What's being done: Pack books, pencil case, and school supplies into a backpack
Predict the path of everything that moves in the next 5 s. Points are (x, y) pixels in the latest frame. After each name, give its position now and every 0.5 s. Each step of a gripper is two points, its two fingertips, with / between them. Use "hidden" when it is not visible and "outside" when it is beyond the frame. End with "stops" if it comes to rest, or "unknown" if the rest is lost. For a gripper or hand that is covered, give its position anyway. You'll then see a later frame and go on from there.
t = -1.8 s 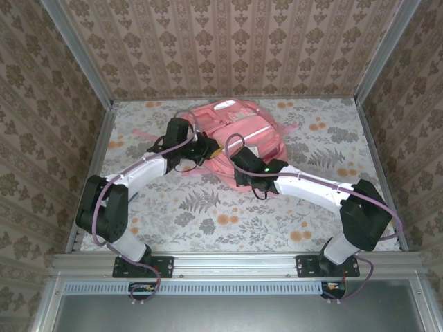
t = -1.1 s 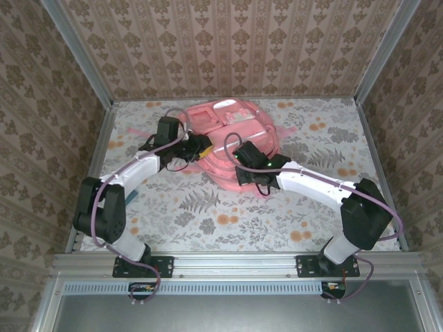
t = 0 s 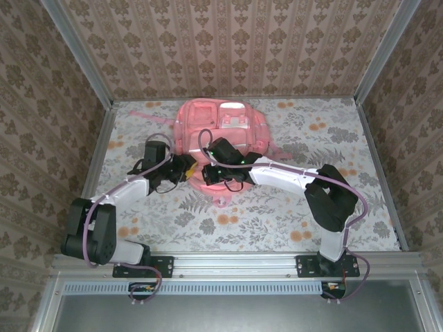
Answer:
pink backpack: (221, 146) (221, 146) (220, 147) (219, 147) (213, 146) (209, 145) (209, 145) (209, 145) (219, 148) (233, 151) (233, 151)
robot's left gripper: (194, 168)/(197, 162) (194, 169)/(197, 162) (196, 168)/(196, 168) (190, 169)/(190, 169) (170, 166)/(175, 156) (179, 169)/(182, 161) (182, 169)/(182, 169) (183, 168)/(183, 168) (180, 169)/(186, 159) (190, 147)/(199, 141) (229, 138)/(233, 137)
robot's right gripper: (204, 174)/(205, 174) (204, 174)/(204, 174) (207, 176)/(207, 175) (250, 169)/(250, 169) (214, 174)/(214, 174) (200, 175)/(200, 175) (214, 173)/(214, 173) (236, 155)/(237, 155) (257, 150)/(258, 150) (249, 149)/(266, 143) (251, 161)/(263, 153)

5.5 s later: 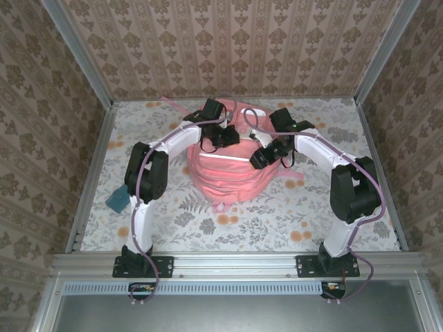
pink backpack: (233, 151) (233, 151) (233, 151) (234, 150) (235, 149) (237, 149) (237, 149) (237, 149) (240, 151) (245, 155) (251, 158)
robot's left gripper: (238, 142)/(239, 141) (238, 142)/(239, 141) (238, 142)/(239, 142) (239, 143)/(239, 143) (224, 137)/(231, 133) (217, 162)/(227, 159) (234, 177)/(240, 176) (237, 179)/(239, 179) (223, 175)/(223, 175) (226, 174)/(226, 174) (248, 179)/(248, 179)
robot's right gripper: (253, 164)/(260, 158) (258, 166)/(263, 162) (261, 166)/(261, 166) (243, 178)/(243, 178) (249, 168)/(263, 165) (251, 160)/(260, 166) (246, 159)/(253, 164) (246, 161)/(251, 164) (255, 160)/(257, 161) (259, 156)/(271, 165) (266, 168)/(274, 178)

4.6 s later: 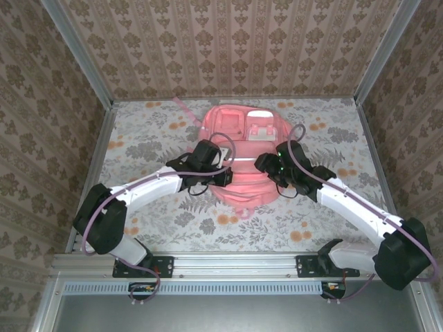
small blue notebook: hidden hidden hidden hidden hidden hidden hidden hidden hidden (123, 198) (140, 192)
robot's left gripper: (232, 176)/(232, 176) (248, 179)/(248, 179) (238, 180)/(238, 180) (205, 167)/(205, 167) (213, 178)/(221, 180) (223, 180)/(230, 182) (225, 179)/(225, 179) (199, 165)/(211, 167) (135, 178)/(155, 168) (121, 195)/(138, 180) (140, 185)/(157, 171)
robot's right gripper: (260, 161)/(271, 170) (266, 166)/(273, 176) (265, 170)/(266, 171) (264, 168)/(264, 169) (262, 165)/(263, 166) (262, 165)/(262, 165) (263, 165)/(263, 166) (251, 162)/(259, 170) (250, 152)/(270, 161) (244, 150)/(264, 158) (243, 151)/(263, 158)

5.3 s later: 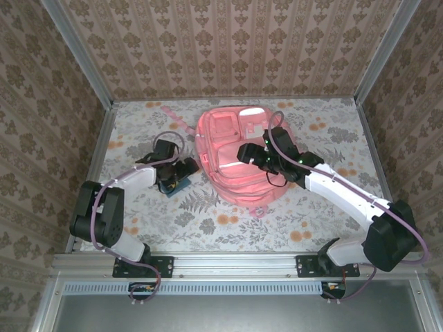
small blue notebook: (176, 185) (176, 184) (175, 185) (179, 192) (181, 192) (182, 191) (202, 175) (256, 153) (297, 155) (298, 160) (290, 162)
robot's left gripper: (178, 181)/(195, 168) (166, 168)/(177, 159) (165, 178)/(175, 170) (170, 191)/(177, 185) (170, 192)/(176, 187) (170, 192)/(176, 187) (156, 175)/(170, 163) (192, 150)/(212, 148) (247, 157)/(260, 168) (252, 164)/(258, 173) (256, 167)/(256, 167)
robot's right gripper: (242, 152)/(262, 159) (205, 170)/(222, 171) (180, 181)/(195, 183) (187, 184)/(201, 187) (188, 187)/(199, 190) (189, 187)/(192, 188) (203, 168)/(203, 168) (275, 145)/(275, 145) (314, 154)/(314, 154) (313, 158)/(314, 158) (313, 159)/(313, 159)

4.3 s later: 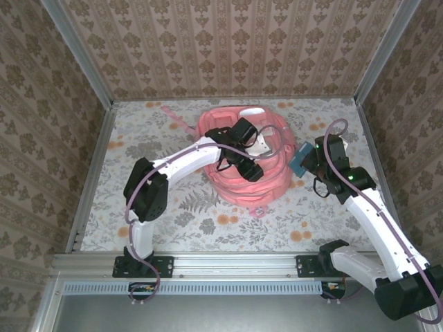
small blue notebook: (302, 159) (293, 161) (285, 163) (274, 163) (255, 156) (251, 151) hidden hidden hidden hidden hidden
robot's left gripper: (252, 164)/(261, 175) (255, 166)/(257, 169) (255, 161)/(255, 161) (253, 143)/(253, 143) (259, 139)/(259, 139) (258, 135)/(258, 135) (246, 127)/(257, 131) (216, 150)/(225, 147) (226, 149)/(232, 146) (227, 150)/(227, 150) (219, 158)/(219, 158)
robot's right gripper: (314, 157)/(314, 157) (314, 158)/(314, 158) (308, 162)/(308, 162) (285, 160)/(285, 160) (266, 154)/(266, 154) (263, 144)/(267, 154) (281, 160)/(291, 172) (253, 167)/(271, 174) (252, 169)/(268, 175) (259, 172)/(275, 178) (251, 170)/(266, 172)

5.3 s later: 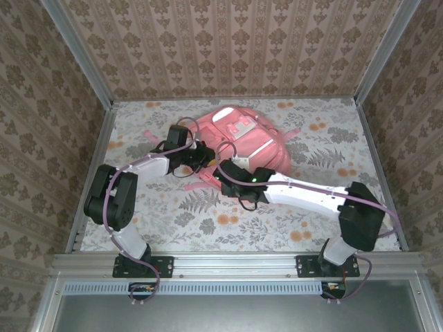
pink backpack: (241, 154) (241, 154) (241, 154) (238, 154) (230, 154) (218, 155) (216, 156) (212, 155) (207, 155) (204, 157) (200, 157)
robot's left gripper: (219, 157)/(219, 157) (219, 157)/(219, 157) (219, 156)/(219, 156) (215, 156)/(215, 156) (186, 152)/(192, 143) (178, 170)/(183, 161) (184, 167)/(185, 164) (183, 167)/(183, 167) (175, 164)/(175, 164) (165, 168)/(170, 161) (163, 175)/(168, 162)
robot's right gripper: (228, 182)/(238, 183) (223, 179)/(230, 180) (230, 179)/(234, 180) (246, 182)/(246, 182) (223, 179)/(224, 179) (192, 177)/(192, 177) (191, 177)/(191, 177) (234, 170)/(234, 170) (236, 160)/(236, 160) (227, 166)/(227, 166) (204, 175)/(204, 175)

